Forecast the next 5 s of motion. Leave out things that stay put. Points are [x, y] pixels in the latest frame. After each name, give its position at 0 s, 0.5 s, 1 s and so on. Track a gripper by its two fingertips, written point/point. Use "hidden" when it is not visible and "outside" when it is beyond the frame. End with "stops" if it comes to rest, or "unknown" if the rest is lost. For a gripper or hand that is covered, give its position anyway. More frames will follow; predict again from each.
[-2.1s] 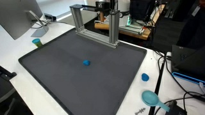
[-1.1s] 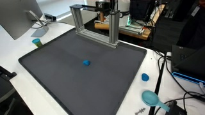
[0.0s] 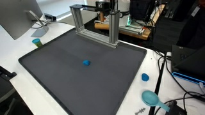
gripper: outside outside outside [92, 1]/[104, 3] [94, 4]/[106, 5] [96, 4]/[105, 6] [95, 1]/[105, 4] [98, 2]/[104, 4] [97, 2]/[105, 4] [98, 2]/[104, 4] [99, 5]/[105, 6]

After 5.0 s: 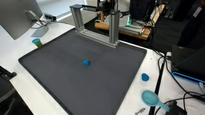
wooden roller with black grip block: [103, 17] [103, 17] [103, 17] [103, 16] [103, 16] [103, 16] [103, 16] [93, 16] [86, 24] [87, 29] [84, 40]
gripper: [99, 5]/[105, 6] [99, 5]/[105, 6] [98, 4]/[106, 5] [100, 5]/[105, 6] [100, 5]/[105, 6] [99, 5]/[105, 6] [99, 5]/[105, 6] outside [82, 12]/[88, 14] [85, 16]/[91, 18] [79, 27]/[83, 30]

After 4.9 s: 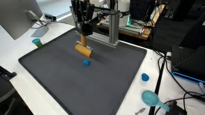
wooden roller with black grip block: [84, 40] [82, 45] [83, 50] [85, 51] [84, 51] [83, 52] [82, 53] [81, 54] [82, 52] stops
gripper: [80, 25]/[85, 28] [76, 35]/[81, 38] [80, 39]/[84, 42] [82, 40]/[86, 43] [81, 40]/[85, 43] [80, 42]/[84, 45] [80, 42]/[84, 45] [78, 43]/[82, 46] [79, 41]/[83, 44] [82, 39]/[86, 42] [81, 41]/[85, 43]

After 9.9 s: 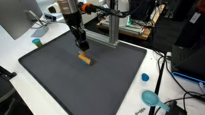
wooden roller with black grip block: [83, 52] [84, 51] [85, 51] [85, 50] [85, 50] [86, 49] [83, 52] [79, 55] [82, 50] [95, 32] [95, 35]
gripper: [79, 42]/[83, 45] [81, 41]/[85, 45] [81, 41]/[85, 44] [81, 41]/[84, 44] [81, 40]/[85, 43] [82, 40]/[85, 43] [77, 43]/[80, 46] [76, 44]/[79, 47] [76, 41]/[81, 43] [89, 22]/[97, 22] [91, 26]/[99, 27]

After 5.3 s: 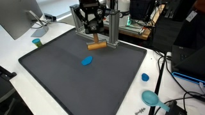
wooden roller with black grip block: [95, 36] [90, 29] [93, 30] [88, 34] [83, 40] [84, 48] [85, 50] [85, 50] [85, 50] [87, 50] [90, 50]
gripper: [89, 27]/[98, 27] [84, 17]/[92, 15] [86, 20]/[94, 16] [81, 24]/[89, 22] [78, 32]/[84, 29] [79, 41]/[85, 39] [80, 42]/[86, 40] [80, 43]/[86, 40] [80, 44]/[86, 41] [82, 44]/[87, 41] [87, 47]/[92, 43]

